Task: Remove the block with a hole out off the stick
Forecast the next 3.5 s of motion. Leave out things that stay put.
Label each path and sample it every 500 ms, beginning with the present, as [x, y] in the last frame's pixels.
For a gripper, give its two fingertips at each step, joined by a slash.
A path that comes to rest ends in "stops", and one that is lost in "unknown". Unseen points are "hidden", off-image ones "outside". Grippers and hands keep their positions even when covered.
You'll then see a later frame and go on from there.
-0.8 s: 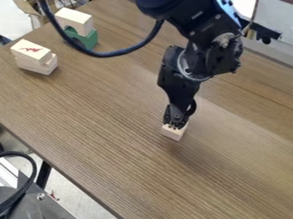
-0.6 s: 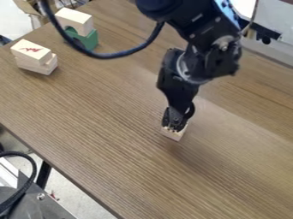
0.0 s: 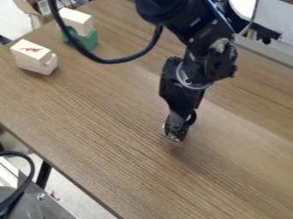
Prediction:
wooden block with a hole: [177, 124] [177, 124] [176, 121] [175, 113] [174, 100] [181, 86] [169, 63] [155, 63]
black robot gripper: [172, 138]/[182, 116] [171, 145]/[181, 121] [172, 142]/[180, 121] [173, 135]/[180, 114] [172, 124]/[179, 103] [179, 110]/[185, 90] [166, 85]/[173, 66] [152, 81]/[159, 63]

